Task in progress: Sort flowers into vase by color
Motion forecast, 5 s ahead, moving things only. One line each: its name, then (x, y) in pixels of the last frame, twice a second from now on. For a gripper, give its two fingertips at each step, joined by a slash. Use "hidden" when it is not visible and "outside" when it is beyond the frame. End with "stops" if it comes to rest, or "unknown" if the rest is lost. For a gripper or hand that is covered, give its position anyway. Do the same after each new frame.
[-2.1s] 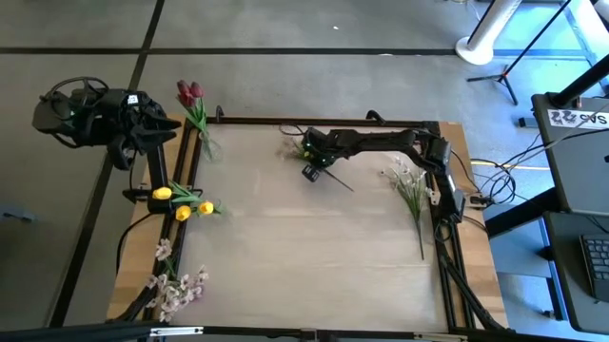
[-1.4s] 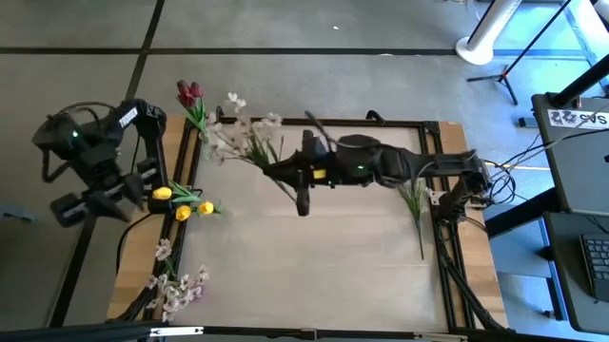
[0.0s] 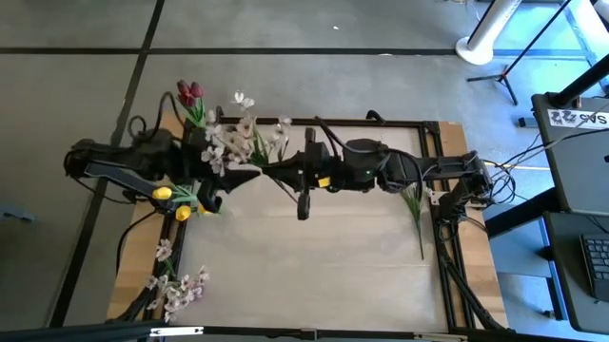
white blossom sprig: (248, 144) (241, 141) (194, 140) (119, 150) (91, 169) (92, 189) (119, 193) (119, 199) (65, 192) (71, 201) (112, 215)
robot's left gripper: (263, 160)/(258, 174) (272, 155)/(267, 169) (238, 163)/(238, 164) (130, 197)/(129, 198) (78, 205)/(77, 205) (114, 218)/(113, 218) (146, 219)/(145, 219) (142, 240)/(141, 240) (71, 221)/(70, 221) (89, 234)/(88, 235) (126, 247)/(125, 247)
robot's right gripper: (263, 169)/(263, 168) (263, 167)/(263, 164) (263, 201)/(263, 178) (274, 230)/(275, 207) (270, 224)/(279, 209) (262, 229)/(272, 217) (264, 222)/(274, 209) (266, 220)/(276, 207) (266, 221)/(276, 208) (265, 227)/(275, 215) (270, 224)/(280, 212)

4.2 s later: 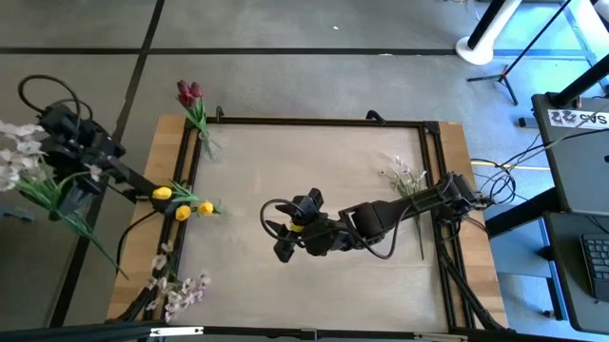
white blossom sprig: (40, 185) (91, 212) (113, 217) (121, 227) (135, 238) (140, 247) (145, 255) (150, 255) (145, 255) (149, 255) (156, 255)
pale pink blossom sprig: (176, 287) (176, 286) (176, 286) (176, 286) (176, 286) (175, 287) (173, 287) (170, 282) (168, 275) (165, 275) (163, 276)
robot's left gripper: (54, 219)/(53, 219) (106, 242)/(105, 242) (132, 254)/(130, 254) (127, 257)/(126, 257) (144, 267)/(143, 268) (154, 269)/(153, 270) (153, 279)/(152, 279) (161, 276)/(156, 278) (152, 270)/(143, 273) (148, 277)/(147, 278) (159, 277)/(159, 277)
robot's right gripper: (266, 221)/(276, 208) (266, 228)/(275, 216) (270, 219)/(280, 207) (269, 219)/(279, 207) (269, 223)/(278, 211) (270, 222)/(280, 210) (273, 221)/(282, 210) (272, 218)/(282, 207) (272, 218)/(282, 207) (275, 218)/(285, 207) (280, 218)/(290, 207)

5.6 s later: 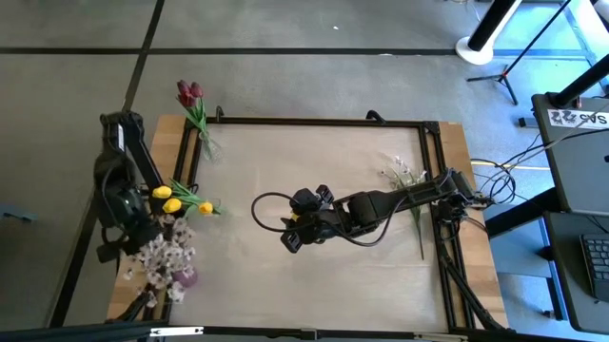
white blossom sprig with long stem: (411, 195) (411, 195) (411, 195) (411, 195) (411, 195) (411, 195) (411, 195) (411, 195) (411, 195) (411, 196) (399, 191)
robot's left gripper: (161, 268)/(151, 272) (156, 264)/(146, 269) (158, 272)/(150, 277) (158, 271)/(158, 271) (158, 267)/(153, 270) (136, 263)/(128, 268) (118, 237)/(110, 241) (162, 189)/(154, 194) (180, 147)/(176, 155) (180, 141)/(177, 149) (180, 137)/(178, 144)
robot's right gripper: (282, 218)/(292, 207) (282, 220)/(292, 208) (285, 220)/(294, 209) (286, 220)/(295, 208) (286, 220)/(295, 208) (283, 211)/(293, 200) (292, 192)/(303, 184) (339, 175)/(351, 168) (389, 191)/(400, 185) (409, 212)/(420, 207) (412, 211)/(413, 210)

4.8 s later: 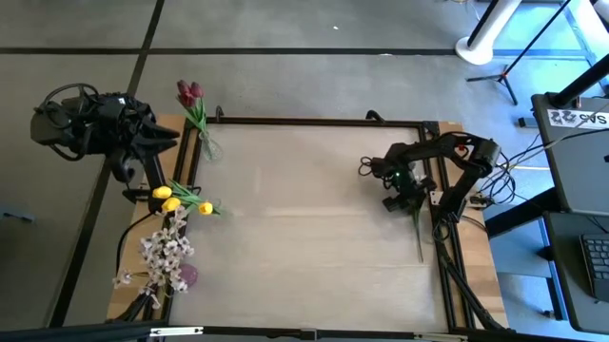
white blossom sprig with long stem: (411, 197) (381, 182) (313, 193) (303, 210) (293, 228) (287, 234) stops
robot's left gripper: (180, 138)/(178, 145) (178, 148)/(174, 155) (178, 164)/(173, 172) (178, 215)/(172, 224) (162, 248)/(152, 257) (159, 247)/(148, 256) (124, 281)/(115, 285) (104, 268)/(103, 273) (116, 259)/(116, 260) (136, 252)/(136, 253) (164, 256)/(163, 257)
robot's right gripper: (414, 213)/(420, 210) (382, 193)/(382, 192) (305, 206)/(306, 206) (287, 239)/(288, 239) (283, 243)/(290, 235) (278, 274)/(280, 254) (266, 291)/(269, 269) (264, 291)/(268, 271) (268, 296)/(272, 275) (266, 287)/(273, 269) (267, 284)/(274, 267)

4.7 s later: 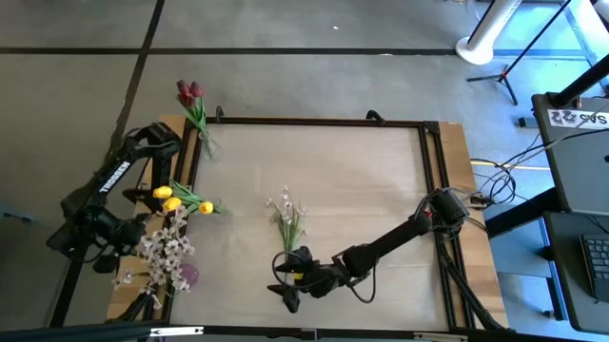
white blossom sprig: (168, 248) (168, 248) (171, 250) (174, 253) (176, 254) (182, 256) (195, 258) (207, 257) (210, 258) stops
white blossom sprig with long stem: (287, 231) (287, 231) (287, 231) (287, 231) (287, 231) (287, 231) (287, 231) (287, 231) (287, 231) (285, 231) (275, 232)
purple vase: (186, 275) (186, 275) (188, 276) (192, 279) (194, 280) (198, 281) (208, 282) (218, 282) stops
pale pink blossom sprig: (155, 276) (156, 276) (159, 278) (164, 280) (166, 282) (172, 283) (185, 284) (198, 283) (198, 284) (198, 284) (203, 282)
robot's left gripper: (146, 257)/(146, 258) (168, 259)/(164, 264) (176, 264)/(170, 272) (185, 262)/(180, 270) (178, 267)/(172, 275) (186, 270)/(181, 278) (196, 272)/(191, 281) (210, 266)/(206, 275) (213, 263)/(210, 271) (189, 272)/(186, 280) (206, 275)/(203, 284)
robot's right gripper: (267, 286)/(275, 269) (266, 281)/(274, 265) (265, 280)/(273, 264) (265, 278)/(273, 262) (265, 278)/(273, 262) (266, 279)/(274, 263) (267, 275)/(276, 261) (274, 246)/(287, 235) (284, 245)/(298, 234) (284, 249)/(295, 237) (287, 242)/(287, 242)

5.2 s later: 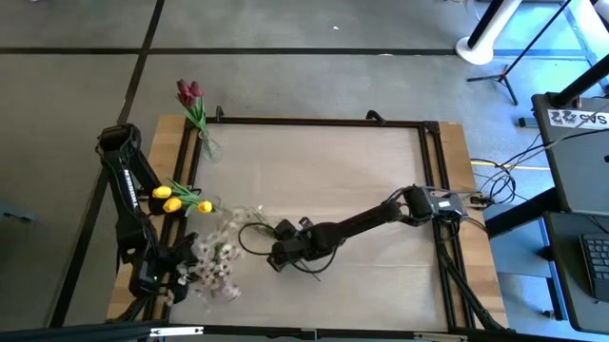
white blossom sprig with long stem: (267, 234) (251, 204) (220, 163) (203, 177) (186, 190) (183, 194) (181, 194) (181, 189) (152, 184) (96, 191) (116, 231)
robot's left gripper: (211, 271)/(210, 280) (209, 267)/(208, 276) (193, 226)/(190, 235) (191, 182)/(186, 194) (212, 188)/(210, 207) (230, 197)/(227, 217) (229, 192)/(226, 212) (226, 183)/(223, 200) (210, 196)/(210, 197) (116, 227)/(115, 227) (151, 260)/(150, 260)
robot's right gripper: (280, 239)/(280, 239) (258, 212)/(258, 212) (237, 182)/(237, 182) (219, 199)/(219, 198) (216, 206)/(216, 206) (216, 206)/(216, 205) (217, 206)/(217, 205) (217, 202)/(217, 200) (215, 214)/(219, 194) (218, 219)/(224, 196) (232, 233)/(242, 212)

